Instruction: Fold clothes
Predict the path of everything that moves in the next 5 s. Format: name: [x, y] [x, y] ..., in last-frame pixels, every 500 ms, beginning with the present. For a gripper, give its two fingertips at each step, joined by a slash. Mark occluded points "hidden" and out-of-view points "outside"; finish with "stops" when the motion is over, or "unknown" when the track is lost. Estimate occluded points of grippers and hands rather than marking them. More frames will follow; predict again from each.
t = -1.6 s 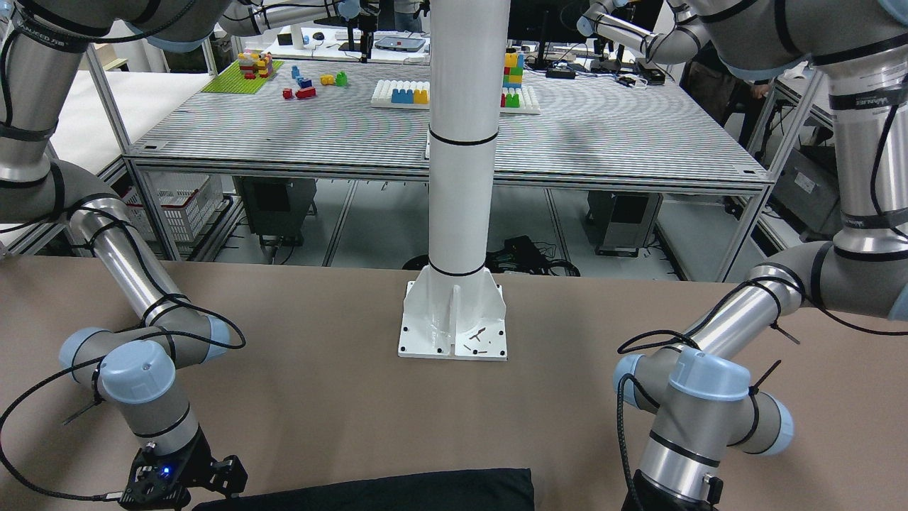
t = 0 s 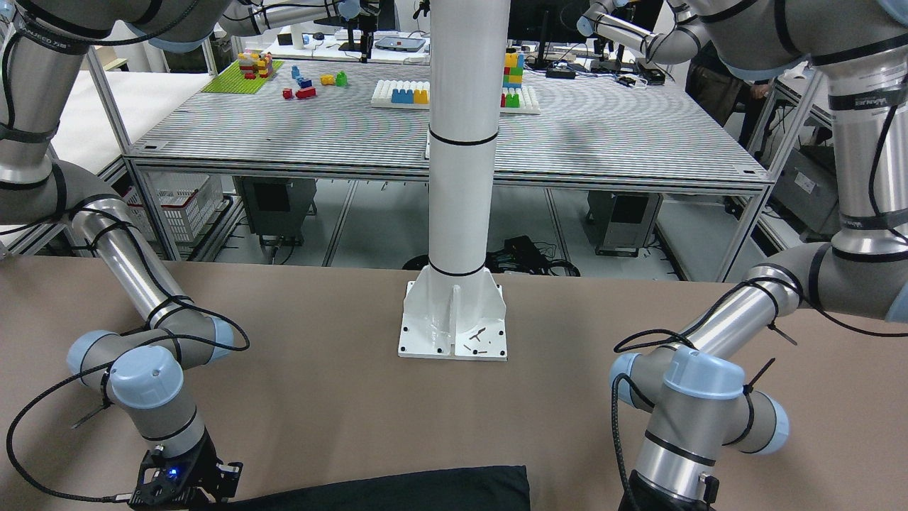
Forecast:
black garment: [409, 493] [393, 493] [382, 488] [380, 475] [377, 461] stops
left gripper: [213, 510]/[221, 508] [234, 485]/[241, 484] [259, 455]/[265, 454] [292, 414]/[297, 413] [325, 374]/[330, 372] [319, 368]/[334, 366] [271, 402]/[304, 400] [222, 436]/[274, 434] [200, 452]/[260, 450] [196, 456]/[256, 454] [192, 459]/[252, 458]

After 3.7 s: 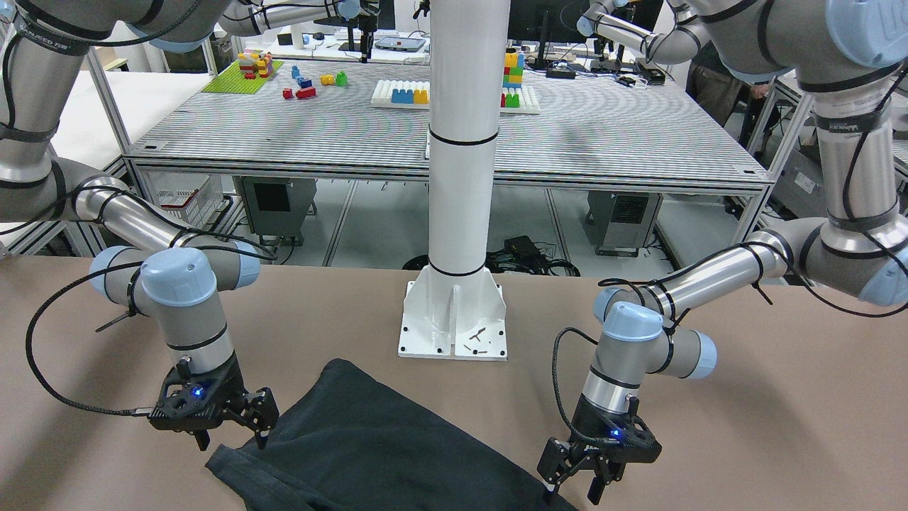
black garment: [376, 457] [376, 457] [376, 457] [376, 457] [380, 457] [390, 457] [403, 462] [416, 467] [430, 473] stops
left gripper: [203, 450]/[263, 447] [199, 454]/[258, 451] [195, 457]/[254, 455] [191, 460]/[251, 459] [188, 464]/[248, 462] [183, 470]/[244, 468] [187, 468]/[247, 466] [194, 464]/[254, 461] [201, 460]/[260, 456] [234, 455]/[293, 445] [272, 449]/[330, 433]
right gripper: [548, 498]/[593, 504] [545, 499]/[591, 504] [543, 499]/[589, 504] [547, 502]/[576, 505] [561, 505]/[571, 507] [582, 509]/[591, 509] outside outside outside outside outside

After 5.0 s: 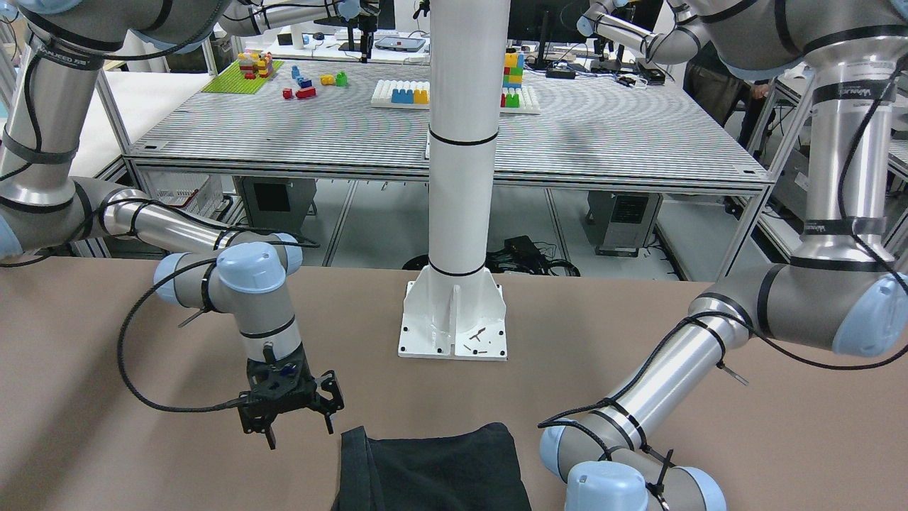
black garment: [431, 474] [431, 474] [431, 474] [431, 474] [431, 474] [431, 474] [431, 474] [431, 474] [423, 472] [408, 468] [396, 465]
left gripper: [272, 449]/[331, 433] [298, 444]/[351, 429] [324, 440]/[372, 425] [331, 443]/[376, 428] [329, 447]/[371, 435] [337, 442]/[372, 432] [344, 437]/[369, 430] [351, 434]/[361, 431] [336, 430]/[341, 429] [308, 425]/[314, 425] [285, 426]/[295, 426]

